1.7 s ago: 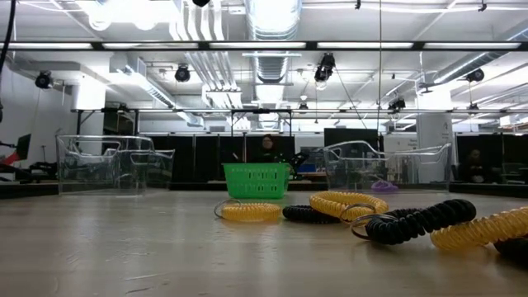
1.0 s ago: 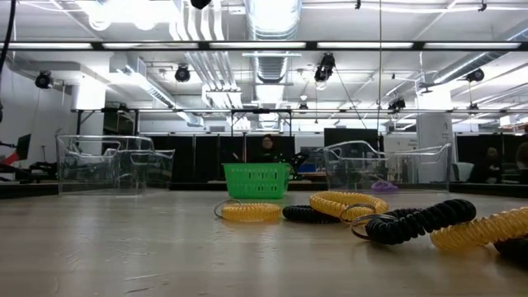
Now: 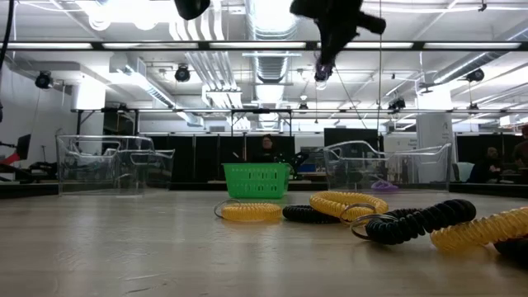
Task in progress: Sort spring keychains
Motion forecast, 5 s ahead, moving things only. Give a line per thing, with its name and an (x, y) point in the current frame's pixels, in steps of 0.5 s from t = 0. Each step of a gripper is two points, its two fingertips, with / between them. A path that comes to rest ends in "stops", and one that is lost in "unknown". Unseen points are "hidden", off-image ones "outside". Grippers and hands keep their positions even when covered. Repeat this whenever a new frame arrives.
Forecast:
purple spring keychain: (322, 68) (344, 104) (366, 139) (380, 165) (382, 177) (383, 181) stops
robot's left gripper: outside outside outside outside outside outside (222, 15)/outside (221, 17)/outside (214, 40)/(209, 22) (221, 69)/(212, 53) (230, 123)/(212, 113)
robot's right gripper: (326, 65)/(326, 65) (355, 97)/(355, 97) (374, 130)/(375, 130) (383, 154)/(385, 154) (375, 153)/(385, 152) (351, 126)/(363, 130) (351, 98)/(351, 98) (340, 73)/(340, 73) (323, 31)/(323, 31) outside outside

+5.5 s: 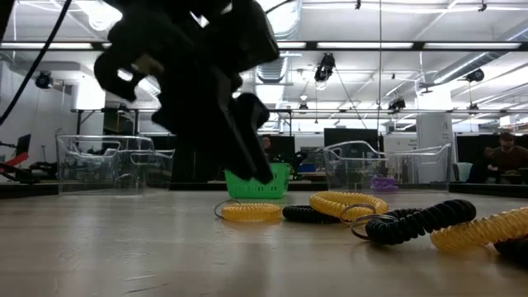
yellow spring keychain: (250, 212) (242, 213) (212, 205) (201, 126) (178, 82) (161, 82) (147, 108) (134, 140) (122, 175) (117, 190) (117, 190)
robot's left gripper: (258, 177)/(239, 173) (240, 217)/(225, 222) (212, 210)/(211, 210) (209, 81)/(209, 81) (177, 35)/(177, 34) (165, 68)/(165, 68) (151, 98)/(151, 98) (133, 134)/(133, 134) (119, 161)/(121, 161) (140, 127)/(148, 126) (177, 84)/(183, 79)

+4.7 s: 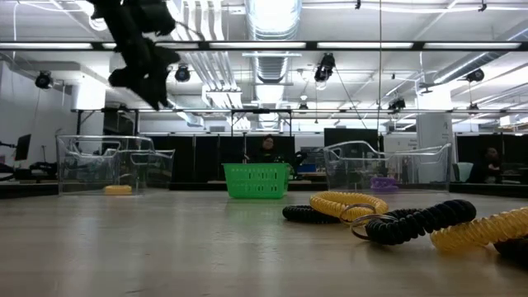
yellow spring keychain: (348, 206) (348, 206) (348, 206) (348, 206) (350, 206) (353, 204) (316, 101) (290, 11) (287, 14) (277, 3) hidden
robot's left gripper: (158, 107)/(165, 104) (184, 70)/(190, 64) (197, 25)/(202, 13) outside outside outside outside outside outside outside outside
robot's right gripper: outside outside (315, 25)/(326, 37) (343, 129)/(360, 138) (359, 196)/(373, 198) (357, 218)/(363, 218) (312, 108)/(314, 109) (295, 21)/(296, 22) (294, 30)/(295, 31) (280, 13)/(281, 14) (275, 2)/(276, 3)

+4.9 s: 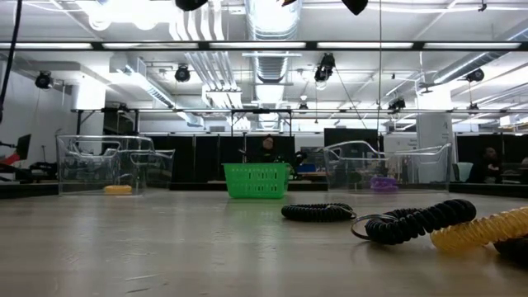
yellow spring keychain: hidden hidden hidden (210, 57) (175, 99) (133, 145) (116, 171) (114, 184) stops
robot's left gripper: outside outside outside (214, 37)/(215, 37) (172, 92)/(172, 92) (128, 138)/(128, 139) (117, 154)/(121, 155) (143, 132)/(152, 130) (183, 75)/(190, 63) (193, 19)/(196, 1) outside
robot's right gripper: (279, 5)/(280, 6) outside outside outside/(277, 5) outside/(277, 4) outside/(277, 3) outside/(277, 3) outside/(273, 5) outside/(284, 6) (339, 50)/(371, 91) (515, 97)/outside

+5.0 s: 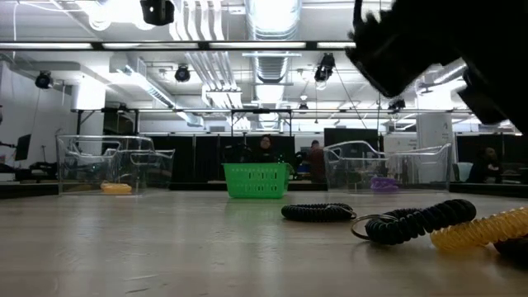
yellow spring keychain: (484, 229) (482, 220) (469, 182) (377, 80) (291, 71) (272, 53) (253, 34) (230, 47) (205, 79) (173, 109) (123, 137)
black spring keychain: (417, 222) (403, 213) (379, 227) (380, 235) stops
robot's left gripper: outside outside outside outside (217, 5)/outside (228, 27)/(232, 5) (236, 40)/(241, 20) (236, 32)/(238, 27) (226, 67)/(227, 66) (167, 110)/(168, 110) (116, 134)/(118, 134)
robot's right gripper: (515, 97)/outside outside outside (393, 85)/(394, 86) (298, 74)/(298, 75) (275, 51)/(275, 52) (260, 36)/(261, 37) (251, 25)/(251, 25) (242, 9)/(258, 32) outside/(256, 22) outside/(257, 11)

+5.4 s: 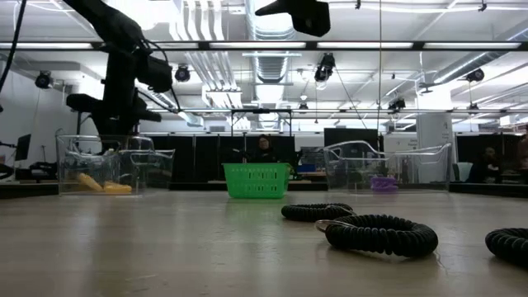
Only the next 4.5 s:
black spring keychain: (514, 246) (514, 246) (514, 246) (514, 246) (514, 246) (515, 244) (521, 235) (508, 222) (392, 93) hidden
robot's left gripper: (107, 149)/(114, 150) (176, 111)/(183, 107) (233, 25)/(235, 14) outside outside outside outside outside outside outside
robot's right gripper: outside/(257, 13) (267, 7)/(278, 44) (276, 9)/(294, 48) outside/(371, 39) (495, 69)/outside outside outside outside (397, 45)/(397, 45) outside

